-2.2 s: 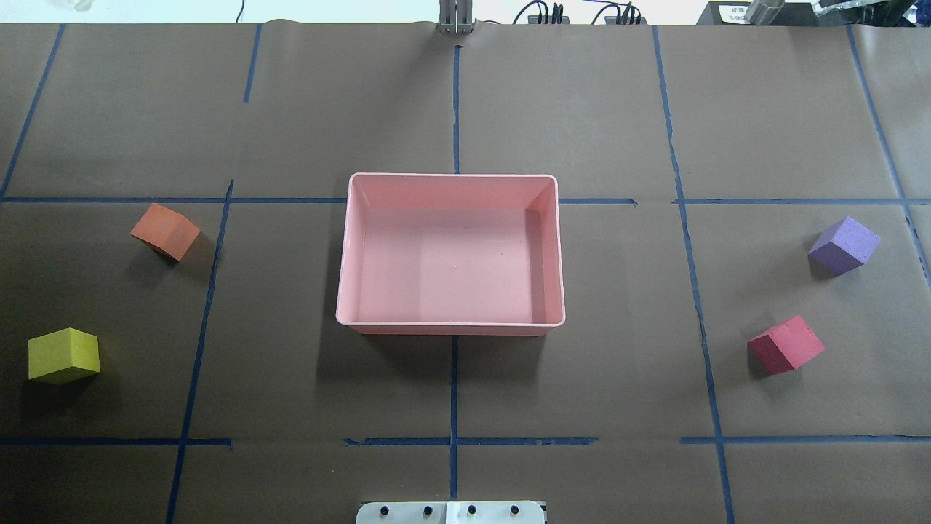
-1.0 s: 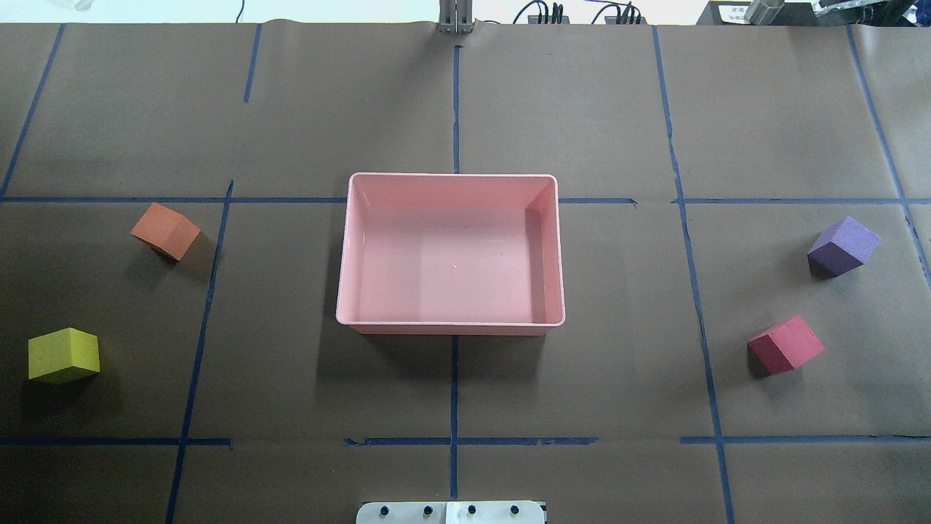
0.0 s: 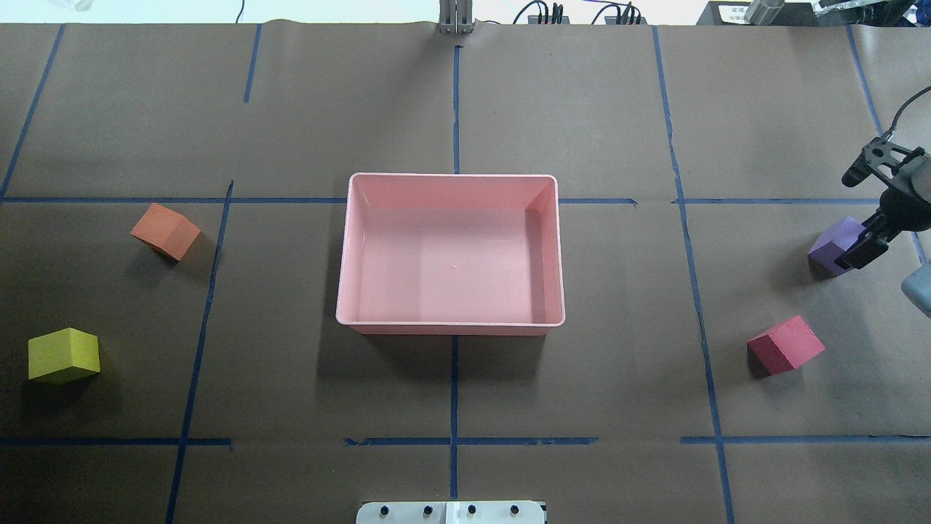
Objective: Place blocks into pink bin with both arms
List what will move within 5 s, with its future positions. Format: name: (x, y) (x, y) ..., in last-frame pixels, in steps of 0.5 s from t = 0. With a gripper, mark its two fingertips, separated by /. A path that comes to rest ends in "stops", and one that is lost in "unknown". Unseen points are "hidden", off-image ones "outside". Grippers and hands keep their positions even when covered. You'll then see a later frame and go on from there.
purple block: (844, 246) (839, 249) (764, 197) (631, 196) (514, 236) (465, 249) stops
robot's left gripper: outside outside outside outside outside outside outside (67, 212)/(107, 233) (121, 227)/(164, 244) (137, 226)/(180, 244) (146, 231)/(188, 249)
robot's right gripper: (838, 266)/(862, 233) (826, 260)/(843, 238) (754, 214)/(777, 197) (610, 199)/(647, 197) (490, 235)/(531, 243) (461, 229)/(523, 241) (534, 195)/(596, 196) (638, 169)/(696, 161) (705, 174)/(761, 161) (713, 177)/(768, 164) (715, 179)/(770, 165)

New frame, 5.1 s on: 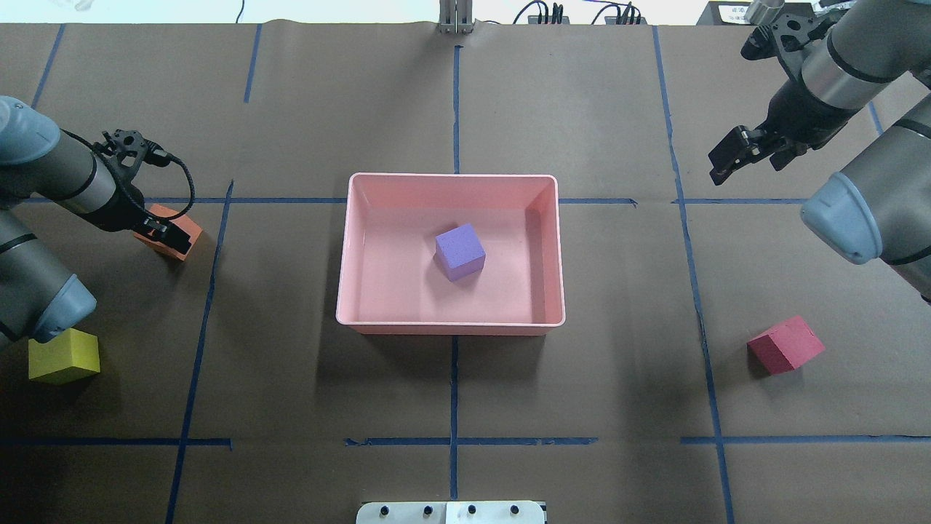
orange block: (167, 231) (208, 210) (249, 188) (332, 221) (401, 275) (424, 294) stops
red block: (786, 345) (786, 345) (786, 345) (786, 345) (786, 345) (786, 347) (785, 349) (779, 348) (752, 338) (662, 307) (566, 285)
robot's left gripper: (150, 233)/(188, 248) (173, 216)/(201, 229) (218, 187)/(249, 196) (312, 213)/(351, 213) (365, 273)/(427, 270) (368, 279)/(429, 276) (367, 280)/(428, 276) (365, 280)/(426, 277) (343, 266)/(403, 271) (246, 239)/(298, 262) (130, 230)/(173, 264)
robot's right gripper: (716, 180)/(771, 166) (744, 191)/(799, 174) (824, 231)/(875, 210) (858, 267)/(904, 241) (820, 302)/(861, 273) (766, 332)/(812, 310) (760, 356)/(805, 333) (760, 363)/(801, 341) (737, 351)/(769, 337) (643, 306)/(682, 302) (544, 286)/(588, 290)

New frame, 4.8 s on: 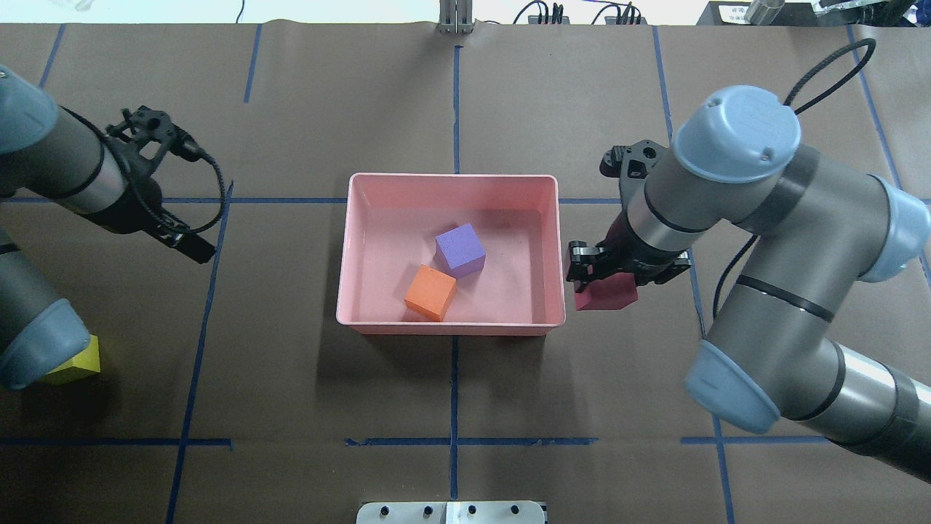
red block: (605, 287) (519, 284) (493, 290) (503, 298) (514, 297) (525, 296) stops
yellow block: (64, 355) (64, 355) (64, 355) (64, 355) (64, 355) (64, 355) (68, 353) (75, 349) (110, 317) (186, 276) (332, 241)
robot's left gripper: (174, 225)/(221, 256) (92, 249)/(132, 285) (26, 297)/(79, 313) outside/(59, 322) (9, 352)/(69, 344) (25, 360)/(84, 352) (44, 364)/(101, 358) (67, 359)/(104, 356) (110, 324)/(144, 322) (211, 263)/(246, 262) (321, 245)/(361, 242)
robot's right gripper: (585, 288)/(626, 289) (504, 289)/(555, 296) (489, 291)/(553, 298) (505, 295)/(569, 299) (512, 297)/(577, 301) (518, 297)/(582, 301) (521, 296)/(585, 300) (520, 295)/(585, 299) (529, 292)/(594, 292) (574, 267)/(637, 257) (639, 237)/(700, 221)

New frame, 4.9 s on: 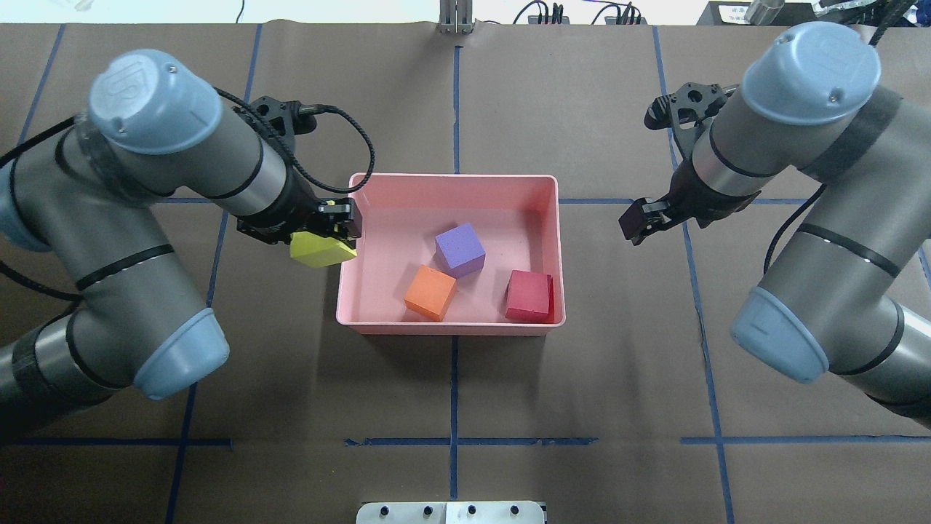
yellow block: (323, 242) (404, 232) stops
robot's left gripper: (310, 245)/(350, 242) (340, 242)/(402, 236) (274, 224)/(334, 231) (115, 176)/(167, 196) outside outside outside outside stops
robot's right gripper: (633, 239)/(694, 223) (661, 230)/(721, 213) (730, 225)/(788, 203) (919, 234)/outside outside outside stops

